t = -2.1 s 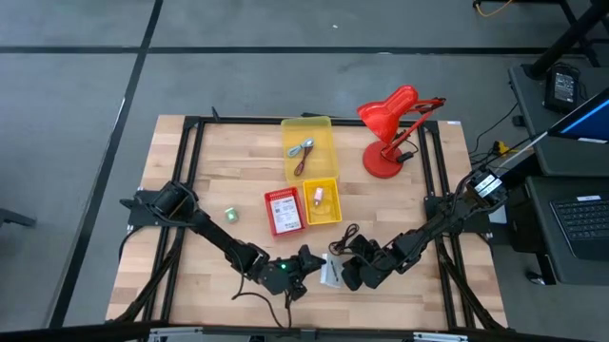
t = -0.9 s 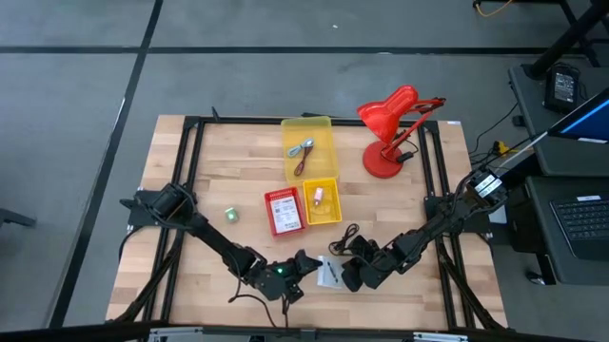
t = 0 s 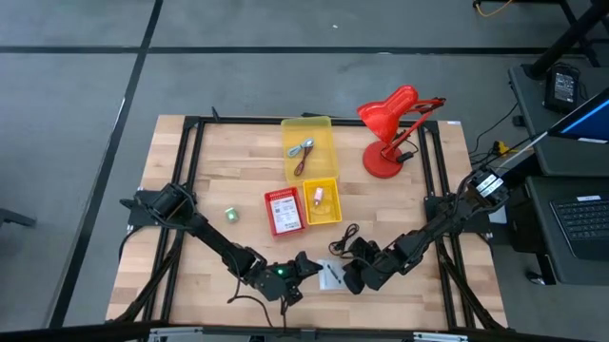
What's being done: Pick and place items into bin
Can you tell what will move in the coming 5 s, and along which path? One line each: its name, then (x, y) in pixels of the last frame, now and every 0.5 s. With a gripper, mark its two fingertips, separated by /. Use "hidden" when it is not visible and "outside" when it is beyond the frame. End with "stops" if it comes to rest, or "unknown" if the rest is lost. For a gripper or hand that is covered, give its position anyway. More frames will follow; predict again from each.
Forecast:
small white product box: (332, 274) (332, 276) (330, 276) (320, 259) (310, 243) (289, 223) (280, 211) stops
robot's left gripper: (323, 267)/(320, 270) (322, 271)/(319, 275) (320, 271)/(319, 273) (314, 265)/(313, 266) (297, 243)/(296, 245) (277, 222)/(276, 224) (267, 213)/(267, 215) (267, 206)/(268, 208) (267, 204)/(267, 208) (267, 203)/(267, 210) (266, 211)/(266, 220)
robot's right gripper: (344, 269)/(344, 269) (344, 269)/(344, 269) (343, 268)/(343, 268) (341, 265)/(341, 265) (335, 264)/(335, 264) (335, 259)/(335, 259) (331, 247)/(331, 247) stops

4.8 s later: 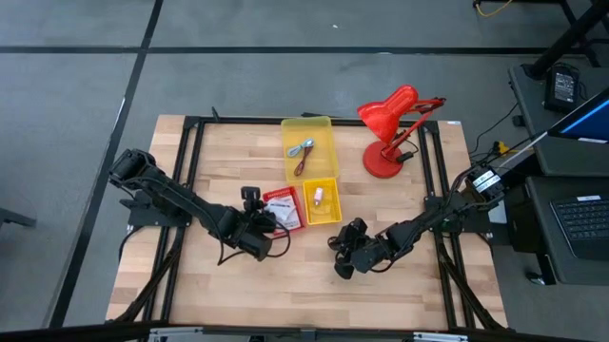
robot's left gripper: (267, 204)/(267, 212) (268, 214)/(267, 222) (259, 213)/(259, 215) (258, 213)/(258, 213) (258, 218)/(258, 218) (263, 225)/(263, 225) (261, 227)/(261, 228) (261, 225)/(260, 227) (260, 222)/(260, 230) (263, 224)/(262, 231) (268, 223)/(266, 229)

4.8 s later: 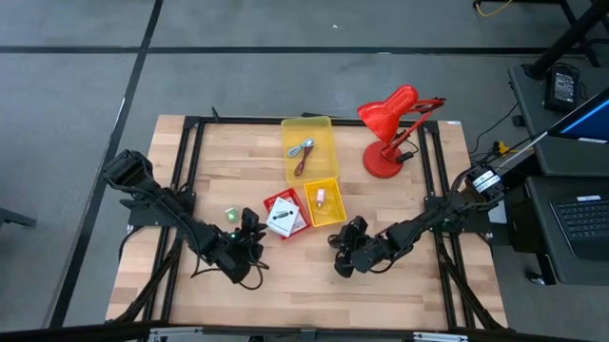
small white product box: (283, 217) (283, 216) (283, 216) (283, 215) (284, 213) (285, 211) (284, 208) stops
robot's left gripper: (267, 226)/(266, 233) (268, 223)/(266, 229) (269, 220)/(266, 225) (269, 217)/(267, 221) (270, 215)/(269, 217) (271, 215)/(270, 217) (270, 213)/(269, 215) (266, 210)/(266, 212) (266, 208)/(266, 212) (267, 206)/(268, 212) (275, 215)/(277, 222)

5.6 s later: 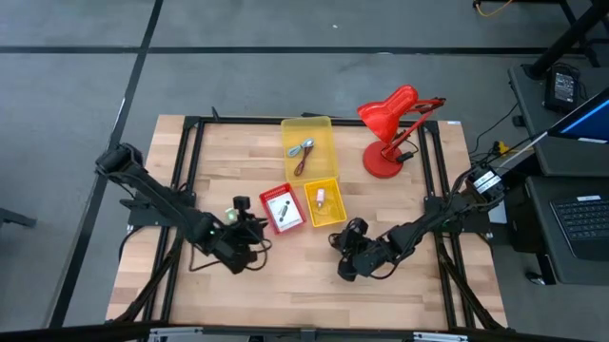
robot's left gripper: (267, 218)/(268, 221) (262, 233)/(262, 233) (250, 222)/(250, 225) (238, 222)/(239, 234) (230, 211)/(234, 224) (226, 207)/(231, 220) (226, 208)/(230, 220) (230, 208)/(235, 221) stops

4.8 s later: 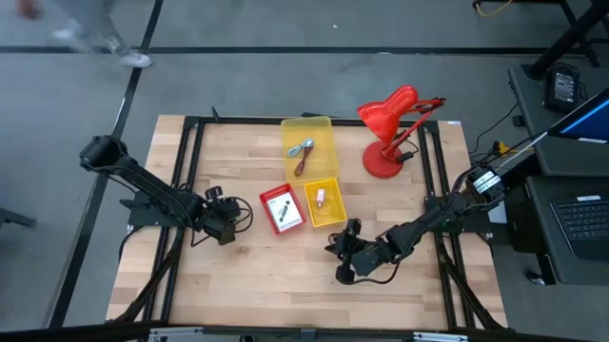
small green and white item: (231, 216) (238, 217) (245, 218) (251, 219) (258, 219) (265, 218) (271, 217) (290, 214) (305, 216) (316, 216) (322, 212)
robot's left gripper: (232, 210)/(235, 219) (235, 214)/(236, 224) (242, 212)/(242, 223) (252, 214)/(251, 225) (261, 222)/(259, 233) (265, 219)/(263, 230) (270, 210)/(270, 222) (289, 209)/(289, 220) (309, 210)/(307, 220) (318, 211)/(315, 222) (324, 206)/(321, 216)

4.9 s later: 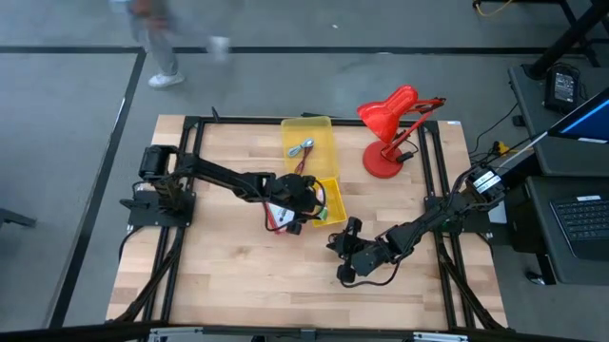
robot's left gripper: (324, 208)/(321, 218) (322, 205)/(320, 215) (322, 203)/(319, 215) (319, 211)/(317, 219) (293, 221)/(293, 221) (275, 225)/(275, 225) (261, 220)/(261, 220) (259, 223)/(259, 223) stops
robot's right gripper: (327, 247)/(327, 247) (328, 247)/(328, 247) (328, 247)/(328, 247) (328, 247)/(328, 247) (328, 247)/(328, 247) (330, 253)/(330, 253) (343, 244)/(343, 244) (345, 242)/(345, 241) (345, 244)/(346, 236) (352, 236)/(353, 228) (351, 235)/(352, 227)

